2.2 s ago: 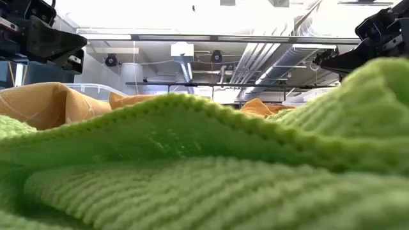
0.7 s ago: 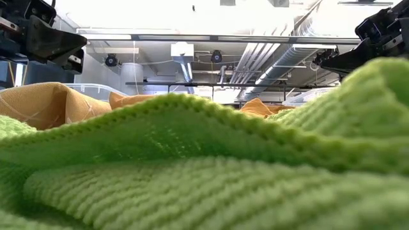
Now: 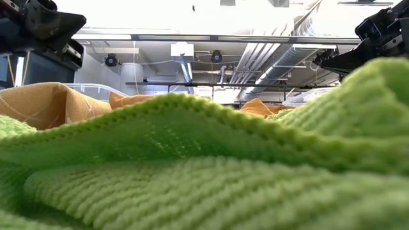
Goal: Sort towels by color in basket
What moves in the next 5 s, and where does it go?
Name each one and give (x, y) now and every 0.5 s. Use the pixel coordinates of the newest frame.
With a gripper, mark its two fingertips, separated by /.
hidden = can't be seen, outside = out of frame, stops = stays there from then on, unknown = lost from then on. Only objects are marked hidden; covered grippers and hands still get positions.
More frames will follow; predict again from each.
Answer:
pink checked towel: hidden hidden hidden hidden hidden hidden hidden (161, 27) (178, 33) (206, 43) (210, 41)
orange checked towel: (73, 109) (73, 109) (73, 109) (73, 109) (71, 109) (65, 108) (65, 110) stops
robot's left gripper: (84, 20)/(84, 20) (99, 42)/(99, 42) (63, 103)/(63, 102) (35, 130)/(49, 129) (39, 152)/(48, 157) (45, 144)/(45, 144) (71, 78)/(71, 78) outside outside (189, 16)/(189, 16) (197, 27)/(197, 27)
robot's right gripper: (321, 66)/(321, 66) (321, 66)/(321, 66) (321, 66)/(321, 66) (321, 66)/(321, 66) (321, 66)/(321, 66) (321, 66)/(321, 66) (321, 66)/(321, 66) (321, 64)/(321, 64) outside outside outside

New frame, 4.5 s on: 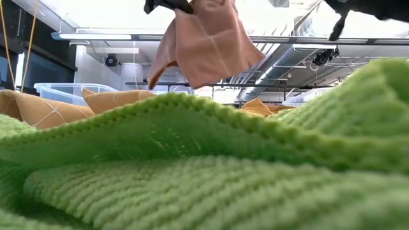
pink checked towel: (206, 43) (210, 41) (215, 38) (221, 41) (256, 43) (321, 44) (327, 78) (326, 86) hidden hidden hidden
robot's left gripper: (189, 16)/(189, 16) (197, 27)/(197, 27) outside outside (208, 5)/outside (204, 6)/outside (204, 7)/outside (204, 7)/outside (203, 7)/outside (187, 33)/(191, 28) (180, 89)/(186, 88)
robot's right gripper: outside outside outside/(221, 10) (212, 9)/(213, 12) (245, 22)/(246, 25) (312, 26)/(315, 26) (315, 69)/(320, 68) (315, 77)/(324, 77) (312, 77)/(327, 78) (277, 44)/(287, 56) (260, 27)/(268, 42)

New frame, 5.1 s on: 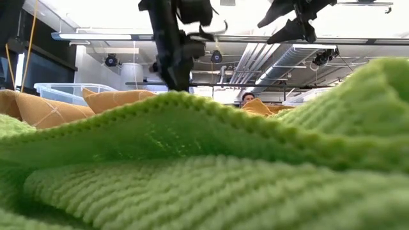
small lime green towel: hidden hidden hidden hidden hidden (107, 52) (112, 78) (119, 95) hidden hidden hidden
robot's left gripper: (178, 99)/(184, 98) (171, 129)/(180, 132) (174, 149)/(178, 151) (180, 112)/(180, 112) (158, 30)/(158, 30) (113, 29)/(113, 29) (100, 72)/(101, 73) (89, 65)/(97, 66) (112, 37)/(118, 32) (137, 25)/(140, 18) (143, 41)/(146, 33)
robot's right gripper: (259, 27)/(268, 42) (264, 21)/(273, 38) (265, 18)/(275, 36) (265, 19)/(275, 36) (265, 21)/(276, 36) (265, 22)/(276, 36) (265, 22)/(276, 36) (265, 22)/(276, 36) (272, 13)/(278, 34) outside/(321, 29) outside/(376, 102)

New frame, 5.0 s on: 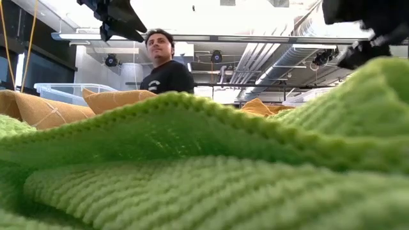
sage green towel: hidden hidden hidden hidden (217, 40) (205, 36) (193, 31) (134, 33) (91, 48) (87, 81) (83, 102)
robot's left gripper: (143, 41)/(146, 33) (143, 42)/(145, 35) (145, 33)/(145, 24) outside outside (218, 8)/outside (201, 3)/(201, 2) (131, 10)/(132, 10) (97, 33)/(97, 33) (96, 58)/(101, 59) (90, 62)/(100, 62)
robot's right gripper: outside/(376, 102) outside/(402, 172) (361, 98)/(361, 98) (252, 2)/(252, 2) outside outside outside outside outside stops

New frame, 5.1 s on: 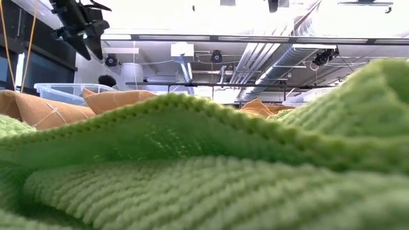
plain orange towel: (265, 114) (265, 114) (265, 114) (266, 116) (265, 116) (259, 92) (263, 55) (306, 33) (333, 49) (322, 75) (317, 94)
robot's left gripper: (91, 59)/(102, 59) (97, 91)/(104, 90) (103, 78)/(107, 77) (117, 44)/(121, 40) (130, 35)/(132, 31) (140, 21)/(141, 16) (150, 23)/(151, 18) (156, 25)/(157, 20) (166, 20)/(168, 16) (171, 21)/(173, 16) (171, 20)/(173, 15)
robot's right gripper: outside outside (238, 9)/(242, 21) (247, 85)/(257, 92) (257, 133)/(258, 133) (253, 53)/(253, 54) outside outside outside (319, 37)/(319, 37) (336, 86)/(336, 85)

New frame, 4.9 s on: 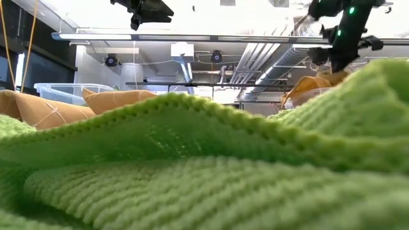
plain orange towel: (317, 92) (316, 100) stops
robot's left gripper: (171, 20)/(173, 15) (171, 21)/(173, 15) (171, 21)/(173, 16) (171, 21)/(173, 16) (171, 21)/(173, 16) (171, 21)/(173, 16) (171, 21)/(173, 16) (170, 23)/(172, 18) (175, 32)/(176, 27) (182, 38)/(183, 33) (182, 31)/(183, 25)
robot's right gripper: (335, 76)/(335, 76) (339, 101)/(344, 99) (323, 76)/(336, 75) (312, 104)/(320, 105) (320, 115)/(326, 115) (329, 86)/(334, 85) (342, 110)/(346, 109) (334, 87)/(342, 85) (291, 36)/(297, 44) (278, 90)/(280, 94) (278, 148)/(278, 148)

